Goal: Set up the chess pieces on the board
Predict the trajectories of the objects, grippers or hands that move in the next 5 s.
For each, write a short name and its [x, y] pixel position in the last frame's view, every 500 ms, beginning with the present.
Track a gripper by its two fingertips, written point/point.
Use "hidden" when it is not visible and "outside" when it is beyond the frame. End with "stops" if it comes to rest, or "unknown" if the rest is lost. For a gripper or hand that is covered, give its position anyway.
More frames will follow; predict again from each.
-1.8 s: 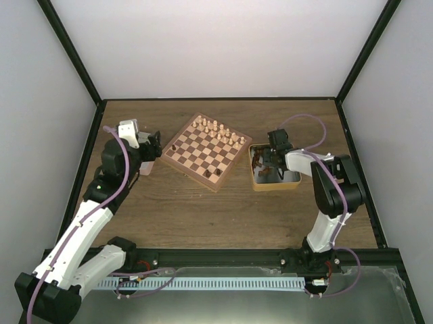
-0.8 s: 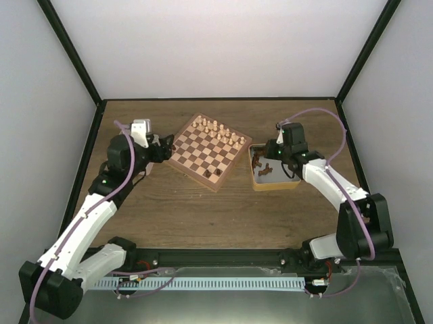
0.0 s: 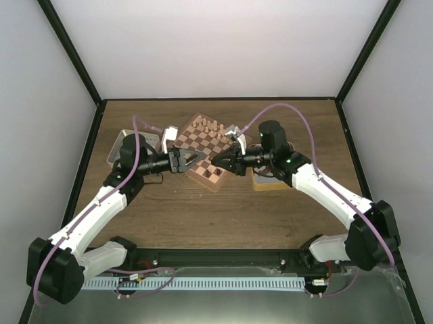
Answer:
dark chess piece: [210, 159] [204, 159] [201, 158] [204, 154] [204, 151] [202, 148] [202, 148] [204, 155] [208, 168] hidden hidden
robot's left gripper: [198, 153]/[204, 155] [202, 157]/[205, 156] [203, 156]/[204, 155] [203, 151]/[204, 150] [201, 145]/[201, 144] [200, 144]/[200, 143] [200, 143]/[200, 143] [183, 149]/[189, 143] [145, 144]/[161, 137] [135, 142]/[155, 137] [132, 142]/[152, 137]
robot's right gripper: [212, 162]/[212, 161] [204, 161]/[204, 159] [202, 161]/[203, 159] [205, 163]/[209, 157] [204, 147]/[204, 149] [203, 151]/[202, 153] [204, 150]/[204, 151] [201, 151]/[203, 152] [216, 182]/[219, 181] [214, 178]/[217, 177] [213, 178]/[216, 177]

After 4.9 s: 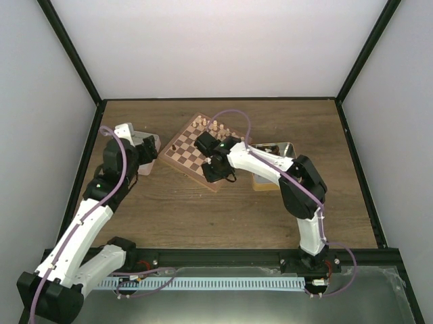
dark pawn: hidden hidden hidden hidden hidden [267, 165] [267, 165] hidden hidden hidden [217, 154]
robot's left gripper: [133, 142]/[152, 137] [133, 143]/[153, 137] [133, 143]/[152, 137] [133, 143]/[152, 137] [134, 143]/[153, 138] [136, 141]/[155, 136] [137, 141]/[156, 137] [138, 141]/[157, 137] [163, 142]/[178, 143] [192, 150]/[202, 151] [201, 157]/[212, 159]
robot's right gripper: [213, 178]/[216, 176] [215, 179]/[218, 178] [212, 179]/[218, 177] [212, 177]/[215, 175] [211, 161]/[219, 159] [269, 152]/[279, 155] [266, 165]/[274, 167] [268, 165]/[271, 165] [270, 150]/[273, 151] [249, 143]/[251, 144] [216, 154]/[217, 155]

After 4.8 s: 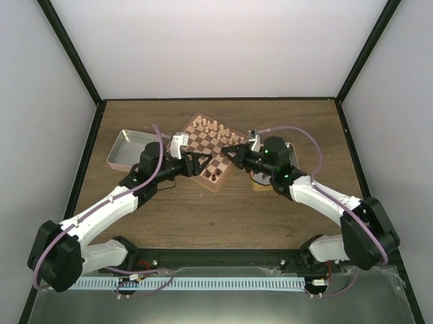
dark pawn: [221, 151] [211, 157] [209, 159] [209, 159] [211, 161] [210, 161] [208, 161] [206, 160] [206, 163] [206, 164] [208, 153]
robot's left gripper: [200, 155]/[212, 156] [206, 159]/[214, 160] [208, 160]/[212, 161] [205, 159]/[210, 161] [207, 162]/[214, 166] [209, 162]/[215, 165] [211, 163]/[213, 164] [210, 163]/[212, 165] [210, 165]/[211, 168] [210, 169]/[210, 174] [174, 143]/[191, 155]
robot's right gripper: [223, 149]/[223, 151] [211, 156]/[212, 158] [210, 156]/[211, 158] [211, 157]/[212, 159] [212, 158]/[213, 159] [210, 159]/[211, 160] [208, 157]/[209, 159] [202, 154]/[206, 156] [204, 160]/[206, 158] [207, 164]/[207, 163] [207, 147]/[209, 146]

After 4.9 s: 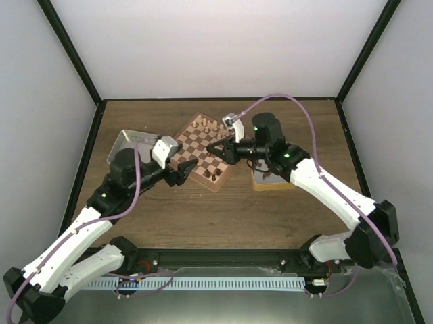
dark pawn: [208, 153] hidden hidden hidden hidden hidden [181, 151] stops
robot's left gripper: [183, 146]/[198, 160] [145, 137]/[167, 142] [131, 139]/[155, 140] [133, 139]/[157, 141] [134, 139]/[158, 141] [133, 139]/[158, 141] [133, 138]/[157, 140] [139, 138]/[163, 142] stops
robot's right gripper: [207, 149]/[209, 148] [196, 147]/[198, 146] [178, 143]/[179, 142] [177, 150]/[178, 148] [176, 151]/[179, 147] [176, 151]/[183, 144] [202, 130]/[213, 127] [260, 152]/[267, 154] [256, 155]/[263, 157] [258, 156]/[261, 157] [261, 152]/[263, 152]

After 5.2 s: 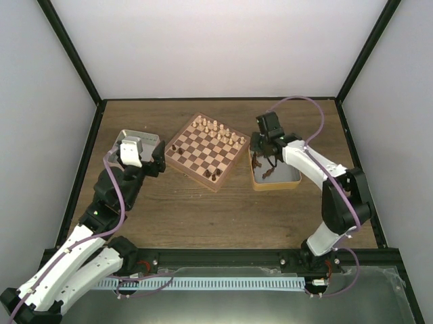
robot's right gripper: [257, 142]/[259, 142] [211, 139]/[213, 139] [188, 156]/[190, 155] [186, 152]/[189, 152] [184, 152]/[187, 152] [185, 154]/[188, 154] [183, 156]/[190, 154] [182, 144]/[190, 143] [238, 134]/[246, 136] [266, 155]/[271, 157] [260, 158]/[265, 160]

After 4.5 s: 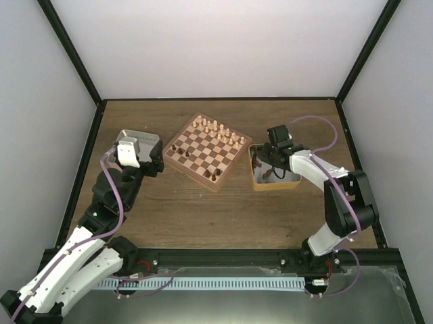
robot's left gripper: [138, 139]/[162, 141] [139, 139]/[163, 141] [140, 139]/[164, 142] [141, 139]/[164, 142] [141, 139]/[164, 142] [141, 139]/[164, 142] [141, 139]/[164, 142] [141, 139]/[164, 142] [141, 139]/[164, 142] [141, 139]/[164, 142] [153, 139]/[175, 145]
robot's right gripper: [265, 154]/[271, 157] [259, 158]/[265, 160] [255, 159]/[262, 161] [256, 161]/[264, 162] [255, 161]/[263, 162] [257, 162]/[265, 163] [252, 163]/[262, 164] [259, 169]/[266, 169] [261, 166]/[264, 166] [258, 164]/[262, 163] [261, 163]/[263, 163]

